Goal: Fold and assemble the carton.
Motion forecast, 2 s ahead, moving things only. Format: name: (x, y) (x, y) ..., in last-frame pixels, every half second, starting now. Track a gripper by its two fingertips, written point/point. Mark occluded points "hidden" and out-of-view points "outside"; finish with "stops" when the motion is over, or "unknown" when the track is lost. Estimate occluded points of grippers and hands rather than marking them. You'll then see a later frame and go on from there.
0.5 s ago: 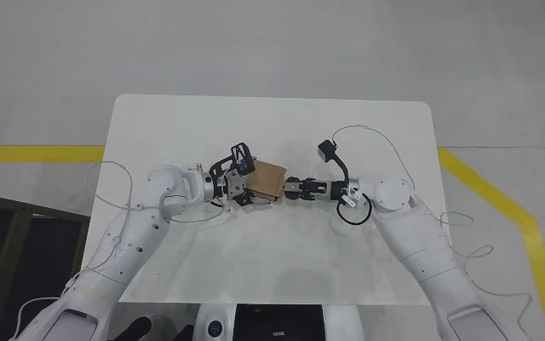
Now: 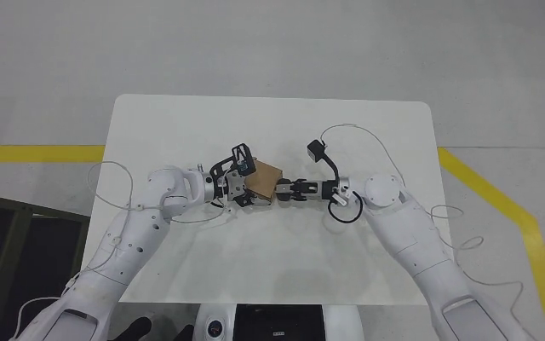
robot's left gripper: (253, 161)/(269, 205) (247, 159)/(264, 202) (215, 140)/(234, 178) (186, 112)/(217, 123) (160, 101)/(188, 104)
robot's right gripper: (274, 189)/(274, 189) (279, 185)/(279, 185) (299, 173)/(299, 173) (339, 140)/(339, 138) (374, 127)/(386, 114)

